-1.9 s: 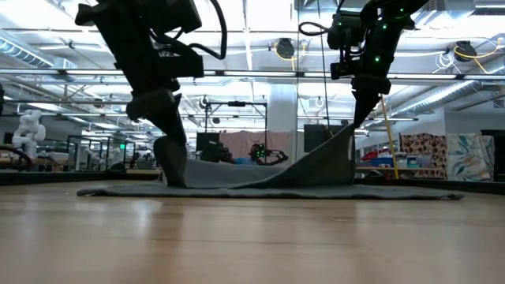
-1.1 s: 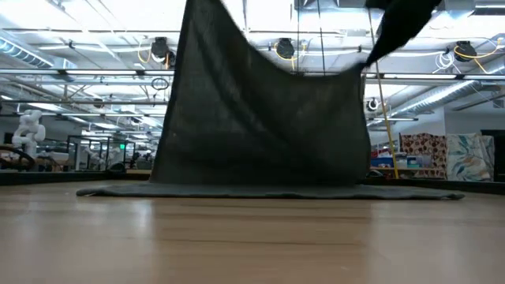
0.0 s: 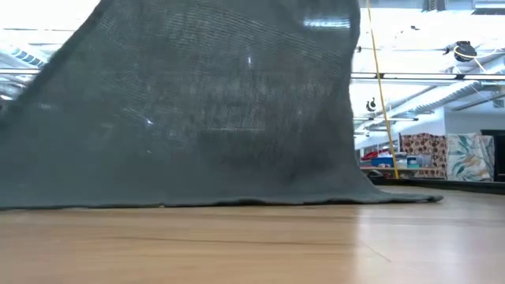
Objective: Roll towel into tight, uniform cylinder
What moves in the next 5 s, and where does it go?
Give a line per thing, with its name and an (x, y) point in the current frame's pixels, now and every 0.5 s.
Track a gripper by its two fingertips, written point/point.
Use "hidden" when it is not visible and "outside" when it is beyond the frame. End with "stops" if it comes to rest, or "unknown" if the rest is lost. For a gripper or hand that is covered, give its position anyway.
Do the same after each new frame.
dark gray towel: (201, 109) (226, 116) (241, 118) (239, 118) (239, 122) (239, 132) (237, 144) (239, 139) (241, 136) (242, 160) (240, 174)
robot's left gripper: outside outside outside outside outside (194, 22)/(195, 23) (193, 36)/(193, 36) (201, 34)/(202, 34) (188, 22)/(189, 22) (191, 78)/(191, 78) (190, 96)/(190, 96)
robot's right gripper: outside outside (351, 17)/(351, 17) outside (342, 7)/(342, 7) (340, 48)/(340, 48) (329, 58)/(329, 58) (341, 69)/(341, 69) (330, 31)/(330, 31) (319, 108)/(319, 108) (319, 116)/(319, 116)

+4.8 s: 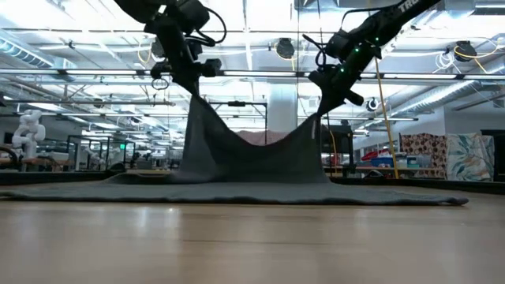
dark gray towel: (243, 174) (234, 175) (226, 177) (217, 178) (225, 188) stops
robot's left gripper: (196, 93)/(197, 93) (187, 97)/(188, 97) (189, 93)/(190, 93) (190, 92)/(192, 92) (192, 102)/(202, 101) (144, 114)/(155, 109) (89, 119)/(109, 112) (9, 133)/(45, 127) outside/(32, 155) outside/(29, 202) (7, 204)/(24, 202)
robot's right gripper: (317, 114)/(317, 114) (319, 117)/(320, 117) (333, 103)/(341, 107) (348, 108)/(357, 115) (380, 167)/(394, 172) (403, 184)/(421, 190) (430, 186)/(451, 192) (451, 179)/(463, 187) (433, 174)/(440, 184) (401, 145)/(414, 158) (362, 118)/(378, 133)

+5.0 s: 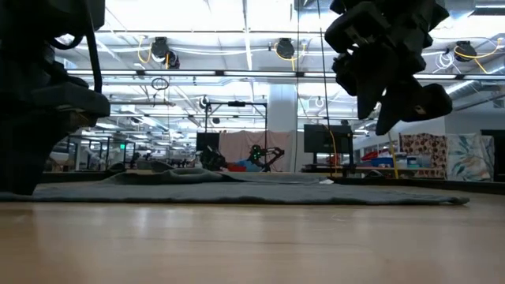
dark gray towel: (225, 188) (218, 186) (210, 182) (200, 174) (198, 166) (210, 156) (222, 146) (223, 113) (227, 96) (244, 99) (272, 91)
robot's left gripper: (7, 204)/(24, 202) (15, 172)/(15, 172) (17, 151)/(17, 151) (59, 67)/(59, 67) (47, 75)/(47, 75) (50, 75)/(50, 75) (74, 9)/(74, 9) outside outside outside outside
robot's right gripper: (362, 118)/(378, 133) (409, 139)/(428, 148) (437, 190)/(466, 198) (421, 173)/(441, 185) (419, 189)/(458, 203) (424, 205)/(438, 210) (397, 130)/(397, 130) outside outside outside outside

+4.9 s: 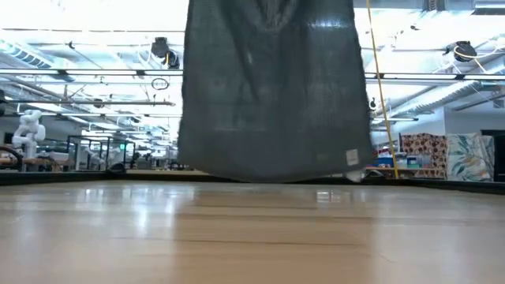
dark gray towel: (273, 90) (268, 94) (264, 106) (260, 148) (256, 189) (252, 222) stops
robot's left gripper: outside outside outside outside outside outside (181, 70)/(192, 61) (183, 119)/(196, 113) (184, 153)/(199, 151) (186, 176)/(197, 176) (185, 186)/(185, 186)
robot's right gripper: outside outside outside outside outside outside/(356, 12) (359, 131)/(367, 131) (377, 177)/(388, 175) (369, 176)/(381, 175) (370, 160)/(383, 159) (364, 160)/(380, 158)

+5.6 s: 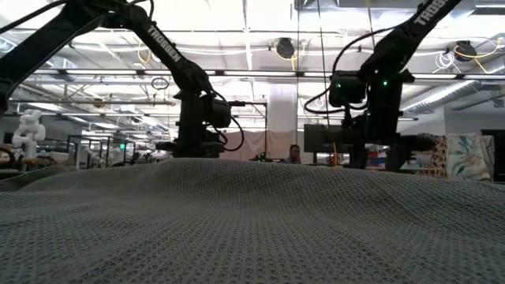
dark gray towel: (252, 222) (252, 222) (255, 219) (259, 205) (262, 197) (260, 202) stops
robot's left gripper: (185, 181)/(185, 181) (184, 180)/(184, 180) (194, 154)/(194, 154) (198, 144)/(198, 144) (200, 142)/(200, 142) (185, 148)/(196, 148) (176, 142)/(188, 141) (160, 115)/(170, 112) (134, 78)/(147, 66) outside outside
robot's right gripper: (358, 182)/(383, 185) (370, 190)/(381, 190) (347, 162)/(347, 162) (335, 150)/(335, 150) (328, 145)/(329, 145) (329, 147)/(338, 150) (348, 136)/(361, 141) (340, 101)/(355, 113) (379, 62)/(403, 81) (392, 41)/(418, 65) (367, 40)/(394, 69)

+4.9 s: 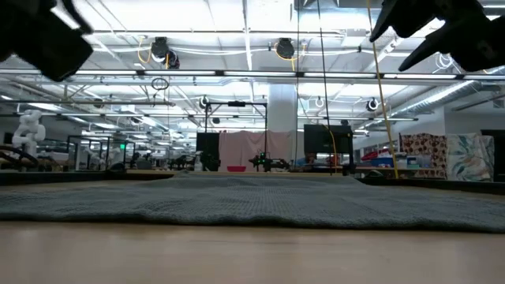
dark gray towel: (260, 202) (260, 202) (260, 202) (251, 202) (241, 195) (280, 195) (311, 195) (283, 165) (280, 135) (310, 117) (331, 106)
robot's left gripper: outside outside outside outside outside (136, 28)/(137, 28) outside outside (179, 10)/outside outside (211, 8)/outside
robot's right gripper: (374, 41)/(400, 68) (359, 34)/(385, 64) (357, 28)/(382, 59) (354, 25)/(378, 57) outside outside outside/(208, 15) outside/(190, 25) (183, 14)/(185, 17) outside outside

